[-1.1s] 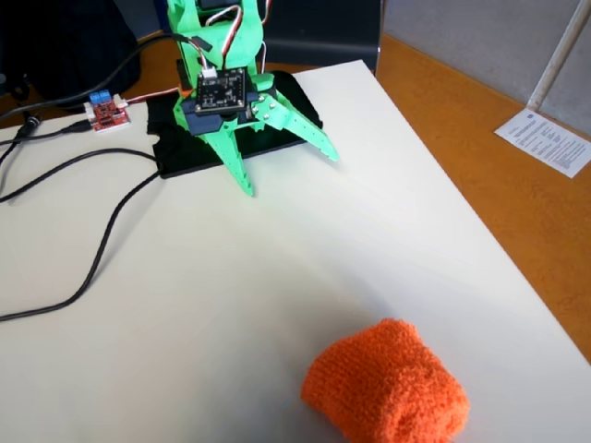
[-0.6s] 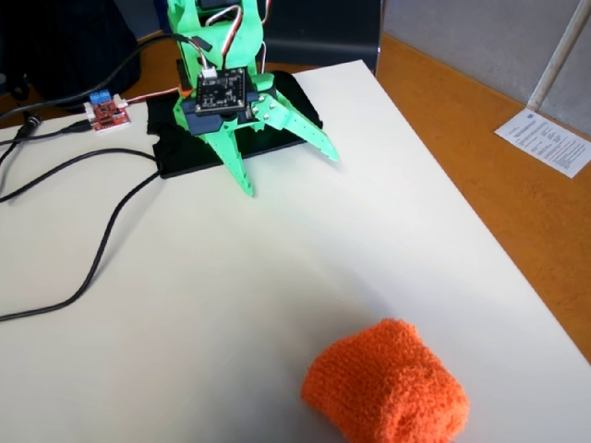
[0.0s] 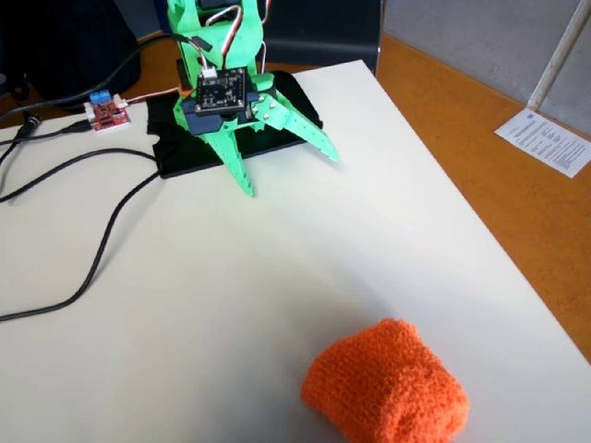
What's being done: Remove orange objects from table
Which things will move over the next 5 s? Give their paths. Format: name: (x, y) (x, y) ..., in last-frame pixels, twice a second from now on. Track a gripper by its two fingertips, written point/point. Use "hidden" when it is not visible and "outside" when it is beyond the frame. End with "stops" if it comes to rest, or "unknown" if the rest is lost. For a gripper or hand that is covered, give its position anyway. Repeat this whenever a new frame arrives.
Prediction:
orange fuzzy sock: (386, 387) (386, 387) (386, 387) (386, 387) (386, 387) (384, 386) (380, 387) (363, 391) hidden hidden hidden
green gripper: (251, 195)/(337, 160) (251, 195)/(337, 160) (249, 199)/(338, 161) (260, 291)/(385, 223) (294, 423)/(453, 345) (333, 441)/(467, 375) (356, 435)/(465, 346) (325, 416)/(399, 366) outside outside outside

